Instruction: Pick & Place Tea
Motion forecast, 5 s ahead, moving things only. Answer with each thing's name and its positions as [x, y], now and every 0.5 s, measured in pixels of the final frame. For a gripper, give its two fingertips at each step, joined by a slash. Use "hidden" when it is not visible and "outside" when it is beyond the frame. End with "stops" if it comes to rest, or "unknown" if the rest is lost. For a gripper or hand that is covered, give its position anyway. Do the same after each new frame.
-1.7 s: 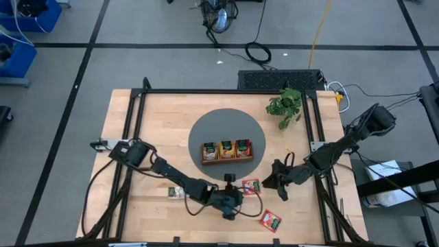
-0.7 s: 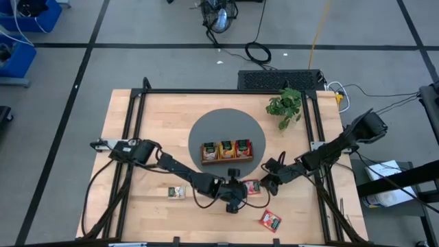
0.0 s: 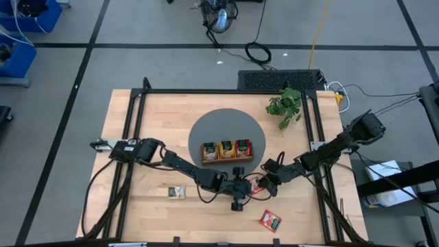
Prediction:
robot's left gripper: [250, 188]/[249, 191] [248, 188]/[248, 192] [247, 189]/[247, 192] [247, 189]/[247, 192] [248, 188]/[248, 191] [241, 190]/[241, 193] [220, 194]/[220, 197] [211, 200]/[212, 203] stops
robot's right gripper: [258, 186]/[259, 182] [260, 184]/[261, 181] [266, 182]/[268, 180] [266, 184]/[268, 181] [261, 184]/[261, 183] [261, 182]/[261, 182] [257, 169]/[257, 169] [250, 146]/[250, 146] [246, 147]/[246, 147] [243, 147]/[243, 147] [244, 150]/[243, 146]

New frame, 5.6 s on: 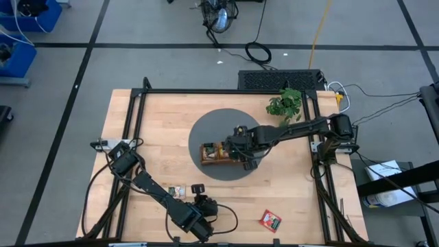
robot's left gripper: [211, 198]/[211, 201] [211, 198]/[211, 201] [209, 199]/[210, 202] [211, 197]/[211, 200] [211, 196]/[211, 200] [210, 196]/[211, 200] [206, 194]/[207, 197] [195, 194]/[196, 197] stops
robot's right gripper: [240, 153]/[238, 146] [237, 143]/[237, 139] [239, 139]/[239, 139] [240, 142]/[240, 142] [237, 145]/[237, 145] [233, 146]/[233, 146] [238, 147]/[239, 142] [243, 159]/[242, 153] [243, 155]/[243, 149] [240, 155]/[240, 153] [242, 154]/[242, 154]

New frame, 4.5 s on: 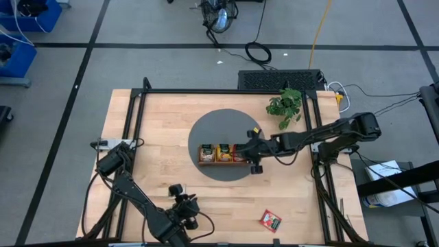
white tea packet: [176, 193] [176, 193] [176, 193] [176, 193] [176, 193] [176, 193] [176, 193] [180, 191] [185, 197] [188, 206] [187, 211]
robot's left gripper: [195, 193]/[197, 197] [195, 194]/[197, 197] [196, 194]/[197, 197] [196, 194]/[197, 197] [181, 201]/[182, 205] [182, 208]/[183, 211] [181, 196]/[183, 199] [177, 193]/[179, 196] [187, 201]/[188, 204] [188, 215]/[188, 218] [174, 222]/[175, 225]
robot's right gripper: [241, 155]/[241, 152] [242, 154]/[242, 154] [240, 154]/[240, 153] [239, 153]/[239, 143] [235, 178]/[234, 173] [233, 193]/[233, 193] stops

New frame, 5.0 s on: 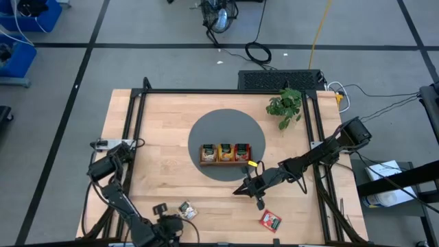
white tea packet: [187, 211] [188, 211] [188, 211] [191, 212] [192, 212] [192, 213] [192, 213] [193, 213] stops
robot's left gripper: [174, 222]/[175, 225] [164, 217]/[166, 220] [171, 209]/[173, 212] [183, 202]/[184, 205] [194, 197]/[195, 200] [192, 203]/[193, 206] [174, 210]/[176, 213] [184, 206]/[185, 208] [186, 201]/[187, 203] [192, 215]/[193, 218] [192, 214]/[193, 218]
robot's right gripper: [233, 193]/[233, 193] [233, 193]/[233, 193] [232, 192]/[232, 192] [233, 192]/[233, 192] [233, 192]/[233, 192] [233, 192]/[233, 192] [233, 192]/[233, 192] [233, 192]/[233, 192] [233, 192]/[233, 192] [231, 192]/[231, 192] [209, 202]/[209, 202]

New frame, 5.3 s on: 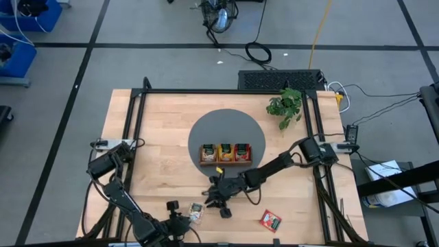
white tea packet: [195, 213] [198, 213] [203, 211] [205, 210] [206, 209] hidden hidden hidden hidden hidden hidden
robot's left gripper: [191, 218]/[191, 222] [192, 216]/[193, 219] [196, 214]/[196, 217] [197, 211]/[198, 214] [198, 210]/[198, 213] [197, 214]/[197, 217] [193, 224]/[193, 228] [195, 221]/[195, 225] stops
robot's right gripper: [206, 207]/[205, 205] [207, 207]/[207, 201] [210, 207]/[209, 202] [218, 207]/[218, 202] [222, 207]/[222, 204] [218, 206]/[218, 205] [217, 200]/[217, 200] [215, 156]/[215, 156] [216, 153]/[216, 153] [216, 156]/[216, 156] [213, 156]/[213, 155]

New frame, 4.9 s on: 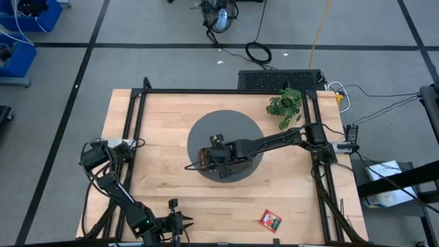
robot's left gripper: [194, 221]/[194, 224] [194, 220]/[194, 224] [194, 221]/[194, 224] [194, 221]/[194, 224] [194, 220]/[194, 224] [194, 220]/[194, 224] [194, 220]/[194, 224] [195, 216]/[196, 220] [221, 187]/[221, 190] [207, 166]/[209, 169] [204, 167]/[205, 170]
robot's right gripper: [213, 155]/[213, 155] [213, 159]/[212, 153] [209, 163]/[208, 157] [208, 158]/[208, 158] [207, 162]/[207, 162] [204, 164]/[203, 161] [206, 146]/[205, 139] [248, 163]/[248, 162] [257, 175]/[257, 175] [262, 174]/[262, 174] [262, 173]/[262, 172]

